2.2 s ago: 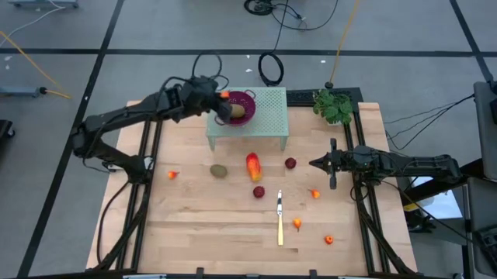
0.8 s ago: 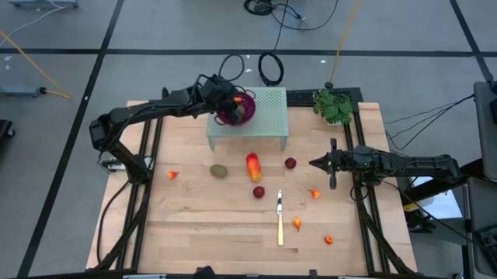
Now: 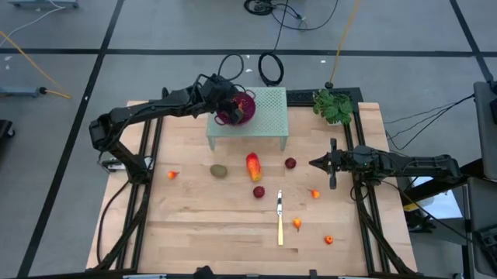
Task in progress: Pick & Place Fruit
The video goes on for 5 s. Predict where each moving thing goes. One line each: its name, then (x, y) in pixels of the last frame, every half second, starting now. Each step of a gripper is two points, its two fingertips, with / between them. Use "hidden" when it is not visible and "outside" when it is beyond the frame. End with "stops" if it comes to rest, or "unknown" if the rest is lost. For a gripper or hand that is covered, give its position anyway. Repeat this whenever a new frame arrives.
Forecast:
robot's left gripper: (235, 95)/(241, 102) (234, 89)/(240, 95) (229, 110)/(232, 113) (218, 147)/(219, 148) (187, 159)/(188, 159) (174, 168)/(174, 169) (171, 168)/(174, 172) (162, 165)/(169, 175) (161, 169)/(167, 181) (174, 170)/(182, 179) (171, 170)/(182, 177)

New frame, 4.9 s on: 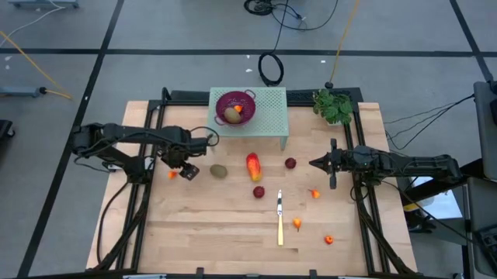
robot's left gripper: (171, 168)/(181, 176) (170, 170)/(181, 178) (163, 174)/(174, 183) (166, 169)/(176, 177) (162, 172)/(171, 180) (169, 172)/(177, 180) (173, 174)/(177, 178) (174, 173)/(177, 177) (179, 174)/(183, 178) (187, 187)/(191, 192) (224, 207)/(227, 212)

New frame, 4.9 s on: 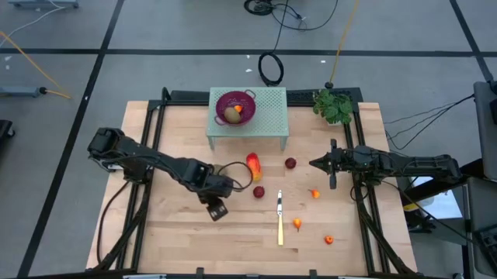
small red-orange pepper: hidden (245, 208) (255, 200) (264, 193) (267, 188) (267, 180) (252, 149) (237, 119) (229, 102) (226, 94) (232, 93)
robot's left gripper: (216, 205)/(219, 210) (246, 210)/(247, 215) (257, 200)/(258, 206) (269, 190)/(270, 197) (270, 186)/(271, 191) (271, 191)/(273, 192) (267, 171)/(269, 174) (239, 118)/(243, 121) (229, 99)/(234, 102) (225, 90)/(230, 95) (232, 89)/(236, 94)

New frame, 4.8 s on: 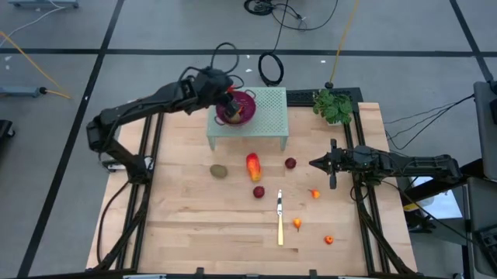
small red-orange pepper: (229, 90) (235, 97) (236, 100) (235, 99) (237, 103) (237, 103) (238, 104) hidden hidden hidden (238, 105)
robot's left gripper: (229, 85)/(234, 90) (237, 97)/(240, 102) (234, 97)/(237, 103) (235, 99)/(238, 104) (235, 100)/(238, 105) (235, 102)/(238, 107) (235, 100)/(240, 107) (239, 92)/(244, 100) (252, 107)/(256, 115) (258, 127)/(262, 136) (267, 156)/(271, 165)
robot's right gripper: (309, 163)/(309, 163) (309, 163)/(309, 163) (309, 163)/(309, 163) (309, 163)/(309, 163) (309, 163)/(309, 163) (309, 163)/(309, 163) (309, 163)/(309, 163) (309, 163)/(309, 163) (309, 163)/(309, 163) (309, 167)/(309, 166) (312, 178)/(312, 178)

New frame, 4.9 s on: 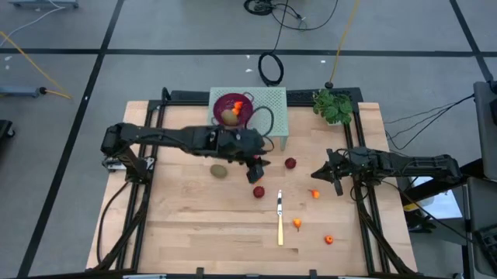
robot's left gripper: (267, 152)/(271, 161) (266, 167)/(269, 176) (245, 158)/(247, 167) (214, 148)/(216, 156) (199, 147)/(201, 155) stops
robot's right gripper: (311, 176)/(311, 176) (312, 179)/(312, 179) (312, 178)/(311, 178) (309, 175)/(309, 174) (308, 172)/(308, 171) (312, 189)/(312, 189) (317, 198)/(317, 198) (318, 197)/(318, 197) (316, 198)/(317, 197) (314, 196)/(319, 186) (317, 195)/(325, 185)

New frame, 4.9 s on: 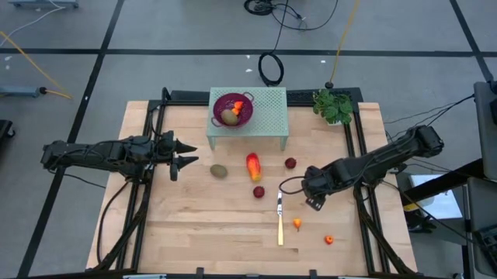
small orange pepper: hidden hidden hidden hidden hidden hidden (295, 192) (283, 182) (280, 165) (280, 146) (268, 130)
robot's right gripper: (316, 195)/(324, 185) (313, 197)/(320, 187) (313, 199)/(320, 189) (313, 198)/(318, 190) (313, 195)/(317, 191) (309, 199)/(312, 195) (292, 200)/(294, 196) (277, 186)/(276, 180) (278, 172)/(276, 164) (275, 151)/(276, 144) (267, 124)/(269, 118)

